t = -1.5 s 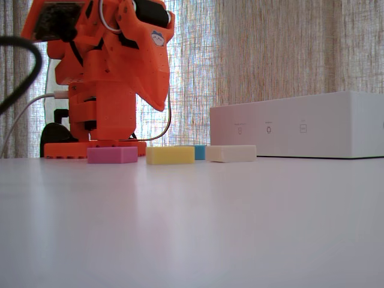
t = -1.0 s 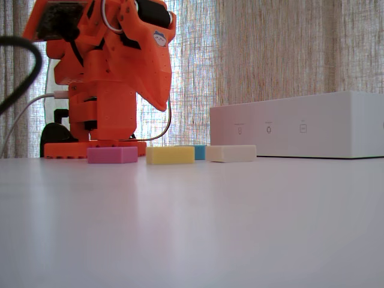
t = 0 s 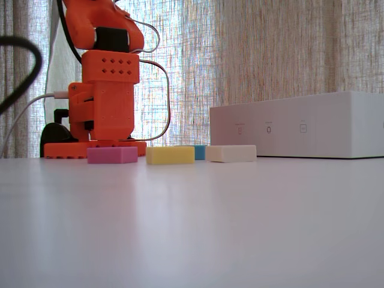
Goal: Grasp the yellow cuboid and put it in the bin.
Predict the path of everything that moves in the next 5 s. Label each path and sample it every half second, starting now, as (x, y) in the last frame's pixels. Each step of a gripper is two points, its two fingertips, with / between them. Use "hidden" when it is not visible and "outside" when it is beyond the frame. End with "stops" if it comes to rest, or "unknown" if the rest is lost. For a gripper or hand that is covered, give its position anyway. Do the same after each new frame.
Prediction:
orange robot gripper: outside outside outside (142, 157)/(169, 126) (145, 158)/(168, 139) (148, 159)/(166, 153) (150, 160)/(164, 164) outside outside outside outside

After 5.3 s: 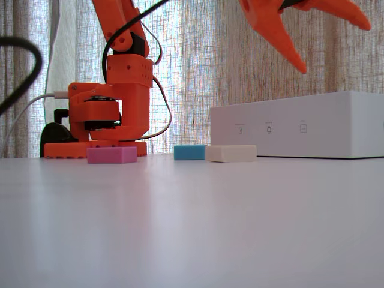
orange robot gripper: (305, 73)/(369, 29) (240, 88)/(295, 31) (176, 103)/(222, 33) (163, 112)/(185, 81) (163, 113)/(168, 108) (163, 113)/(166, 112) stops

